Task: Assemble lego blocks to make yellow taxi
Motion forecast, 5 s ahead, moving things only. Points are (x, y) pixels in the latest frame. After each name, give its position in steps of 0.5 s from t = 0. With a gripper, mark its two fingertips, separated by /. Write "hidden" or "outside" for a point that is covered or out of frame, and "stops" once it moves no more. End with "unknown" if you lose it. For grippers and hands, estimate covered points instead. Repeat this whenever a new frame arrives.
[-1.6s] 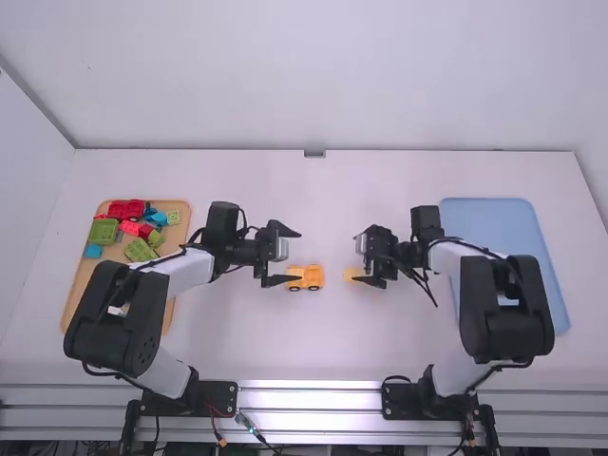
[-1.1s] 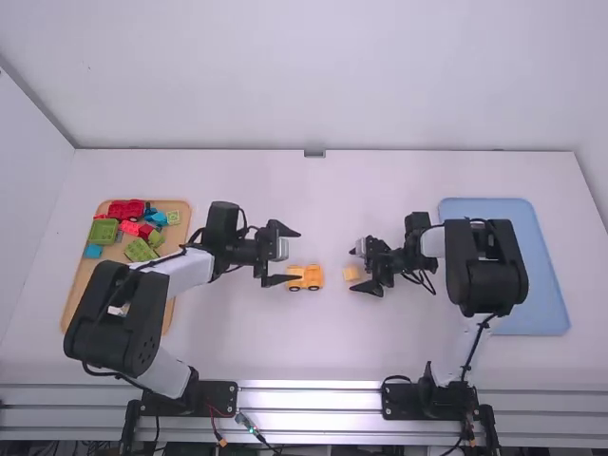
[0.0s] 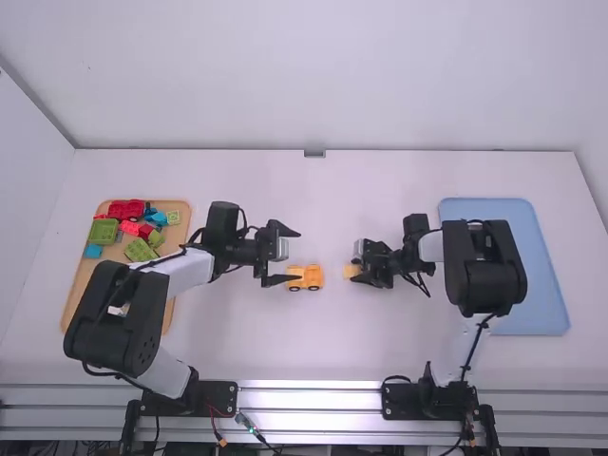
small yellow block: (352, 272) (349, 267) (342, 265) (327, 269) (315, 272) stops
robot's left gripper: (301, 236)/(301, 276) (300, 243)/(301, 282) (300, 258)/(301, 293) (305, 263)/(306, 295) (304, 268)/(305, 288) stops
robot's right gripper: (351, 279)/(352, 263) (350, 279)/(350, 270) (338, 266)/(338, 256) (318, 274)/(317, 264) (317, 278)/(316, 269) (313, 278)/(313, 268) (314, 276)/(314, 267) (315, 279)/(314, 269) (315, 288)/(314, 261) (315, 265)/(315, 265) (307, 279)/(307, 279)

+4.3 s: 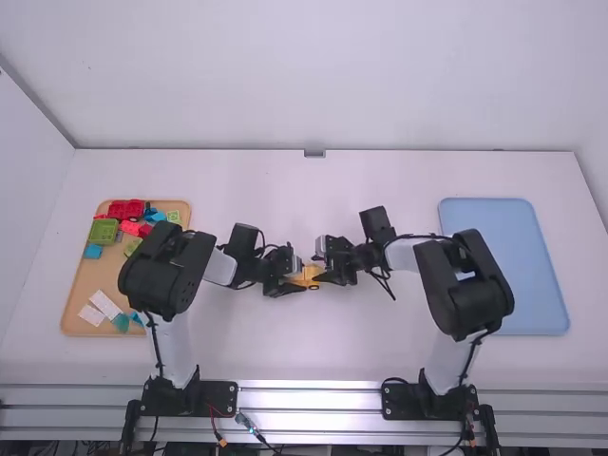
robot's left gripper: (304, 267)/(305, 288) (304, 267)/(306, 288) (304, 267)/(306, 287) (304, 267)/(305, 287) (304, 267)/(305, 287) (305, 267)/(307, 288) (308, 254)/(309, 284) (289, 243)/(295, 275) (202, 209)/(232, 219) (123, 279)/(151, 249) (123, 294)/(137, 274)
robot's right gripper: (313, 277)/(312, 260) (310, 277)/(310, 277) (305, 277)/(305, 277) (307, 272)/(307, 272) (307, 271)/(307, 271) (312, 265)/(312, 265) (326, 243)/(341, 209) (327, 239)/(342, 206) (326, 231)/(342, 197) (325, 229)/(342, 194) (325, 227)/(341, 192)

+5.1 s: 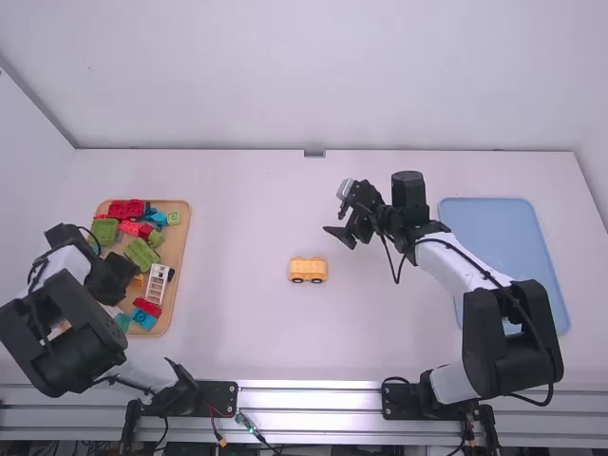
yellow taxi roof block: (132, 278) hidden hidden hidden hidden hidden hidden hidden hidden hidden (229, 193)
robot's left gripper: (125, 294)/(138, 275) (128, 301)/(140, 282) (123, 299)/(138, 280) (115, 289)/(135, 276) (120, 284)/(134, 282) (120, 283)/(133, 282) (122, 287)/(136, 286) (126, 287)/(133, 286) (123, 284)/(131, 282) (136, 232)/(144, 231) (232, 196)/(239, 200)
robot's right gripper: (325, 227)/(341, 192) (323, 228)/(339, 193) (323, 228)/(339, 193) (322, 228)/(338, 193) (321, 227)/(339, 195) (320, 224)/(339, 192) (320, 224)/(339, 192) (320, 225)/(340, 194) (319, 220)/(340, 190) (316, 202)/(340, 179) (303, 182)/(319, 164)

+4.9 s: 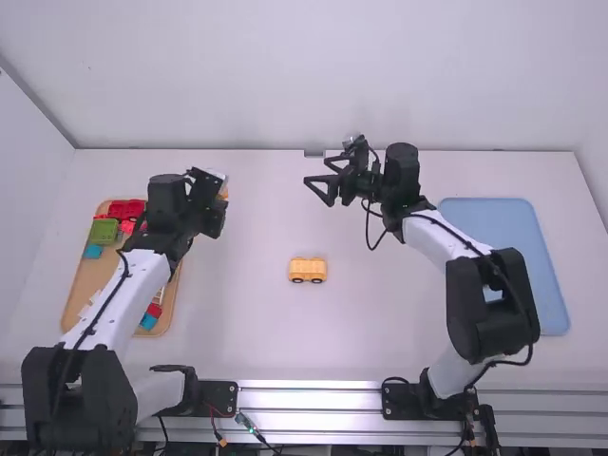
yellow taxi roof block: (220, 193) (263, 194) (282, 191) (284, 190) (285, 190) (315, 202) (354, 237) (358, 263) (356, 269) stops
robot's left gripper: (219, 199)/(227, 203) (263, 200)/(269, 204) (283, 196)/(289, 200) (286, 194)/(292, 198) (280, 191)/(295, 199) (268, 194)/(299, 209) (241, 190)/(271, 201) (240, 192)/(270, 203) (239, 191)/(269, 203) (240, 192)/(269, 203) (256, 198)/(279, 220)
robot's right gripper: (305, 180)/(323, 162) (287, 191)/(300, 175) (273, 193)/(289, 178) (280, 185)/(288, 179) (280, 185)/(285, 181) (313, 200)/(320, 198) (344, 240)/(348, 231) (351, 268)/(352, 259) (347, 275)/(348, 266) (346, 285)/(348, 254) (349, 255)/(356, 221)

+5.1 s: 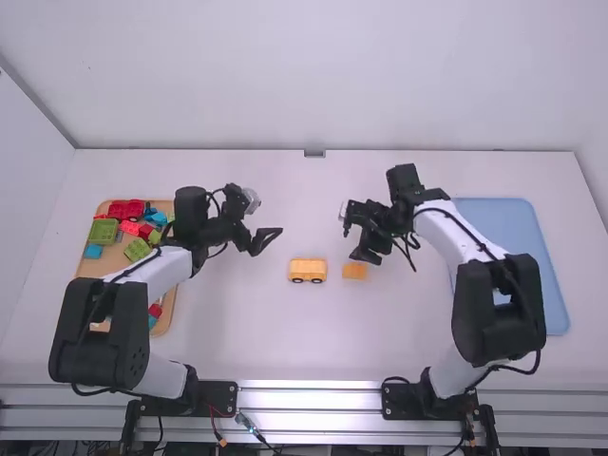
yellow taxi roof block: (354, 272) (354, 272) (354, 272) (352, 272) (340, 267) (324, 262) (314, 259) (313, 260) (313, 261) (311, 260) (308, 259)
robot's left gripper: (262, 203)/(282, 230) (294, 231)/(300, 267) (298, 234)/(302, 270) (298, 238)/(301, 274) (305, 252)/(307, 287) (307, 255)/(308, 278) stops
robot's right gripper: (351, 257)/(357, 223) (357, 282)/(362, 249) (354, 283)/(356, 263) (355, 279)/(356, 269) (341, 270)/(341, 260) (324, 270)/(323, 259) (311, 263)/(310, 252) (313, 268)/(313, 258) stops

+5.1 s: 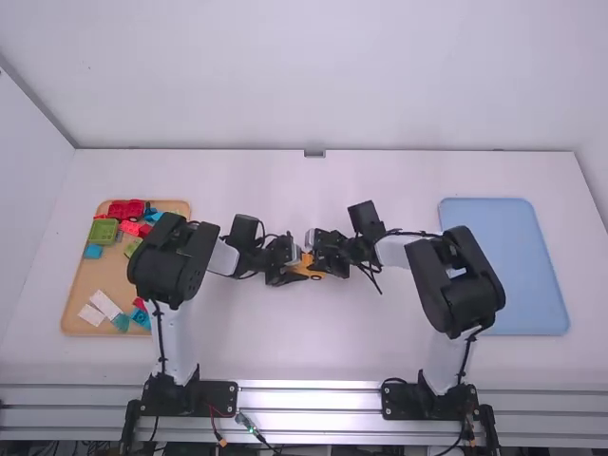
yellow toy car base: (307, 268) (307, 267) (307, 267) (308, 267) (308, 267) (308, 266) (312, 265) (335, 260) (434, 241) (476, 249) (478, 261)
small yellow block: (315, 263) (315, 263) (316, 262) (316, 262) (316, 262) (316, 262) hidden hidden hidden (483, 267) (483, 269)
yellow taxi roof block: (308, 259) (307, 259) (307, 259) (308, 259) (308, 259) (308, 259) (312, 258) (336, 253) (437, 237) (481, 246) (484, 258)
robot's left gripper: (307, 256)/(308, 276) (306, 255)/(307, 275) (306, 255)/(308, 275) (307, 256)/(308, 276) (306, 249)/(309, 282) (284, 224)/(290, 261) (261, 203)/(272, 241) (262, 202)/(272, 240) (261, 192)/(272, 231) (260, 190)/(271, 229) (255, 177)/(274, 212)
robot's right gripper: (308, 268)/(309, 258) (308, 267)/(309, 256) (309, 268)/(310, 255) (307, 268)/(308, 253) (316, 262)/(320, 228) (306, 276)/(309, 242) (298, 277)/(302, 257) (319, 265)/(326, 247) (438, 216)/(458, 207) (465, 246)/(485, 245) (453, 244)/(490, 242)

